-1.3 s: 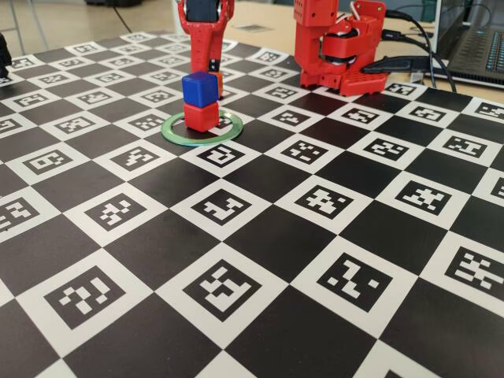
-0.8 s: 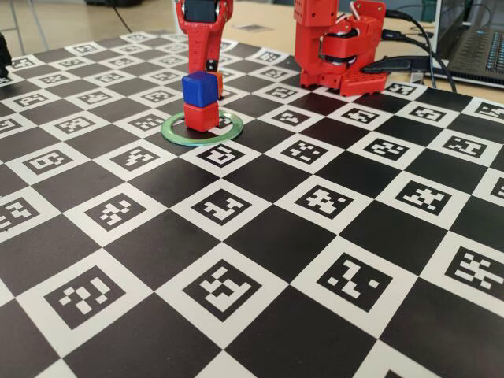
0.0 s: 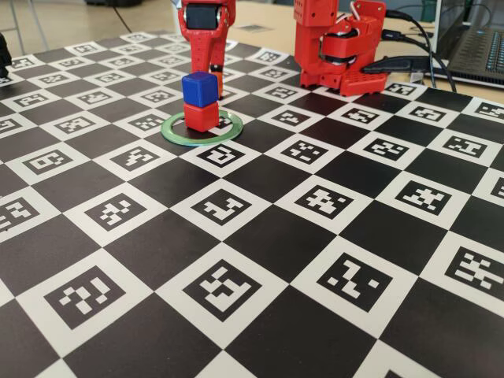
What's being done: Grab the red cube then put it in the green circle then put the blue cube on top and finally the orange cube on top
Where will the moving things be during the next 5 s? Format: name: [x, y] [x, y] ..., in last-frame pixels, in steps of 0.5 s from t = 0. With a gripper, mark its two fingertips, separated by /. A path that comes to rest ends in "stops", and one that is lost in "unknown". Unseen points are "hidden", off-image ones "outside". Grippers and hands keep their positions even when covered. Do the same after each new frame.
orange cube: [210, 85] [203, 59] [195, 34] [187, 8] [197, 9] [195, 15] [202, 44] [200, 50] [198, 56] [197, 61] [197, 61]
red robot gripper: [206, 100]/[216, 94] [196, 72]/[208, 67] [187, 44]/[199, 41] [177, 17]/[191, 14] [182, 19]/[210, 9] [179, 25]/[210, 18] [187, 57]/[216, 50] [186, 64]/[214, 55] [185, 70]/[212, 61] [183, 76]/[210, 66] [177, 82]/[212, 68]

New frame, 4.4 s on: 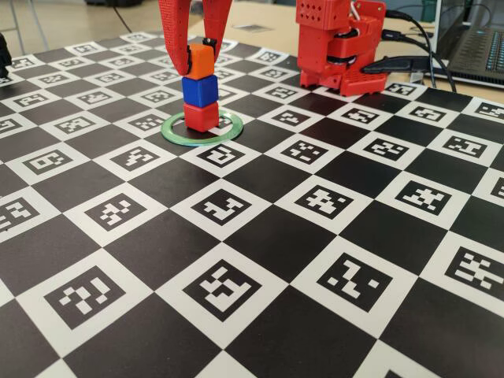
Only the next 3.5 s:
red robot gripper: [184, 75]/[210, 65] [178, 80]/[211, 68] [159, 61]/[217, 48] outside [258, 70]/[255, 71] [283, 109]/[275, 110] [280, 108]/[273, 108] [278, 106]/[271, 107]

